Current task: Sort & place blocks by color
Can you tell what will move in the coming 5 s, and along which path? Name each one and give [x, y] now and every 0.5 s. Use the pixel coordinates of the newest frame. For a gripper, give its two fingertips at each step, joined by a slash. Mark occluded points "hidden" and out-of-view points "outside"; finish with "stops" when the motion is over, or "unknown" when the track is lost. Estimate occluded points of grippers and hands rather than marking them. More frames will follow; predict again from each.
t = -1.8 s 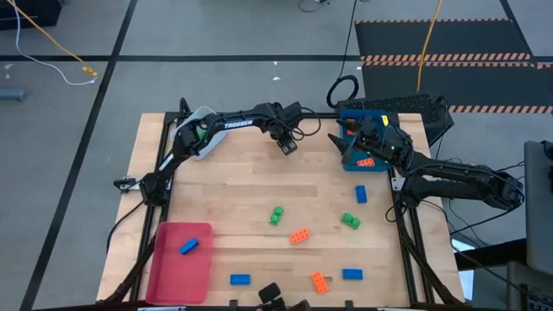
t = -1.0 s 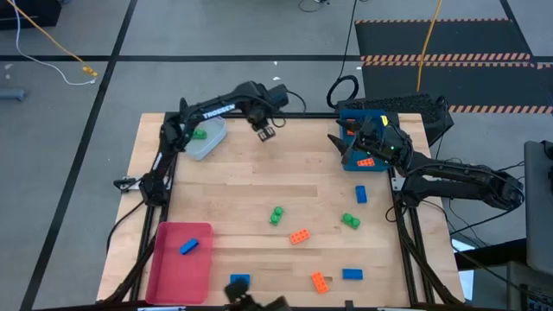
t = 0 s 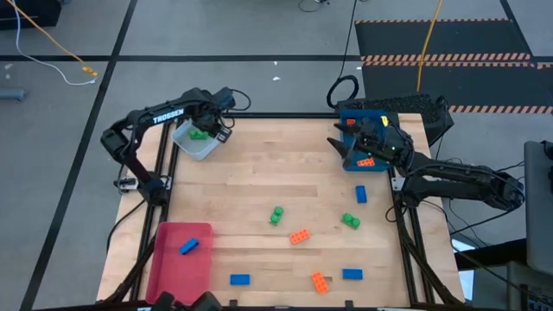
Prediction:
robot's left gripper: [204, 128]/[211, 132] [210, 125]/[225, 134] [250, 155]/[259, 164] [281, 174]/[286, 185] [281, 188]/[286, 198] [290, 189]/[294, 200] [295, 171]/[298, 180] [300, 164]/[301, 174] [300, 166]/[300, 177] [299, 175]/[298, 186] [299, 176]/[298, 186]
robot's right gripper: [327, 137]/[334, 124] [328, 137]/[334, 124] [326, 144]/[330, 130] [323, 157]/[325, 141] [323, 169]/[323, 151] [321, 172]/[321, 154] [316, 151]/[322, 136] [318, 149]/[326, 135] [345, 181]/[358, 173] [352, 200]/[367, 195] [355, 201]/[370, 197]

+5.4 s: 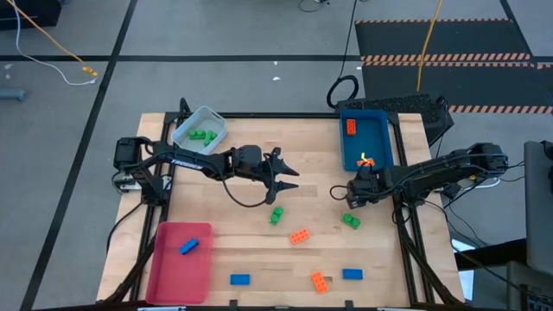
blue block: hidden hidden [308, 181] [306, 181] [302, 177] [299, 175] [298, 174] [284, 183] [267, 195] [250, 207] hidden
robot's left gripper: [299, 176]/[298, 186] [298, 176]/[297, 187] [303, 176]/[301, 187] [303, 167]/[303, 186] [301, 163]/[303, 184] [298, 163]/[302, 183] [300, 167]/[302, 181] [300, 170]/[301, 179] [292, 164]/[293, 173] [252, 202]/[253, 210] [203, 233]/[206, 241]
robot's right gripper: [357, 199]/[367, 196] [346, 198]/[351, 194] [309, 187]/[310, 180] [306, 188]/[307, 181] [300, 183]/[301, 175] [297, 181]/[298, 173] [297, 181]/[298, 173] [297, 182]/[298, 173] [298, 185]/[299, 171] [303, 176]/[306, 163] [305, 155]/[311, 141]

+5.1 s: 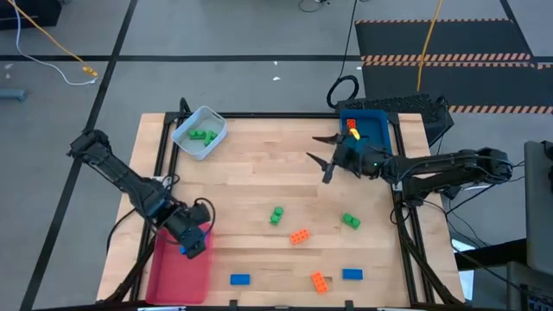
robot's left gripper: [199, 235]/[202, 243] [183, 236]/[190, 250] [209, 233]/[215, 250] [238, 256]/[240, 276] [234, 261]/[237, 281] [241, 266]/[243, 287] [239, 267]/[240, 289] [237, 265]/[238, 282] [235, 254]/[236, 263] [195, 255]/[199, 264] [167, 271]/[174, 279]
robot's right gripper: [307, 152]/[312, 138] [308, 145]/[315, 131] [308, 145]/[315, 131] [308, 148]/[314, 134] [313, 149]/[319, 135] [317, 147]/[324, 133] stops

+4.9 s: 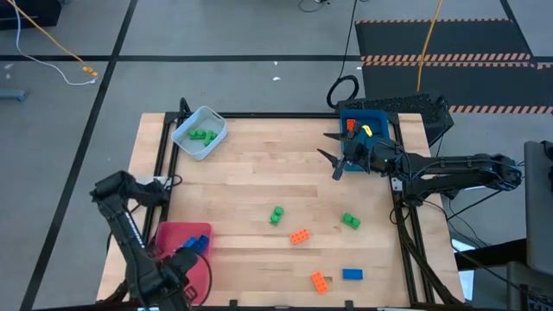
green block: [276, 216] [276, 216] [276, 216] hidden hidden hidden hidden hidden hidden hidden [204, 127]
robot's left gripper: [173, 270]/[178, 278] [164, 258]/[178, 277] [244, 212]/[253, 224] [272, 200]/[280, 210] [268, 202]/[277, 211] [273, 208]/[285, 219] [268, 208]/[278, 219] [257, 183]/[261, 189] [210, 130]/[216, 134] [193, 116]/[200, 119] [185, 111]/[205, 121]

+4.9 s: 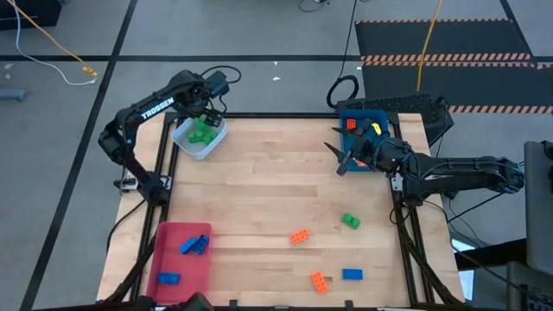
robot's left gripper: [186, 112]/[205, 121] [194, 115]/[210, 123] [253, 124]/[264, 135] [285, 152]/[291, 165] [284, 162]/[285, 176] [282, 171]/[282, 187] stops
robot's right gripper: [325, 142]/[333, 128] [325, 141]/[333, 128] [323, 143]/[331, 130] [320, 147]/[327, 134] [312, 155]/[318, 143] [312, 183]/[315, 171] [312, 194]/[313, 182] [337, 208]/[341, 197] [351, 222]/[359, 206] stops

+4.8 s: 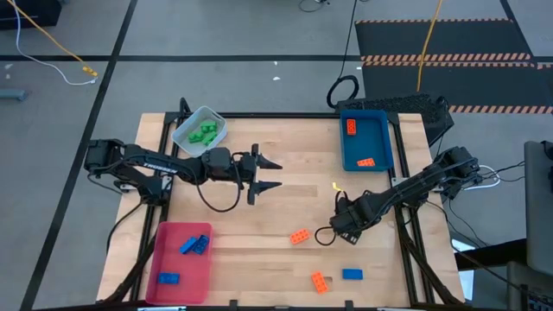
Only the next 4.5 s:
robot's right gripper: [353, 226]/[361, 210] [350, 226]/[359, 211] [350, 225]/[358, 210] [347, 226]/[356, 211] [350, 224]/[357, 213] [352, 225]/[357, 216] [348, 222]/[350, 216] [301, 197]/[304, 190] [285, 186]/[287, 179] [282, 188]/[283, 181]

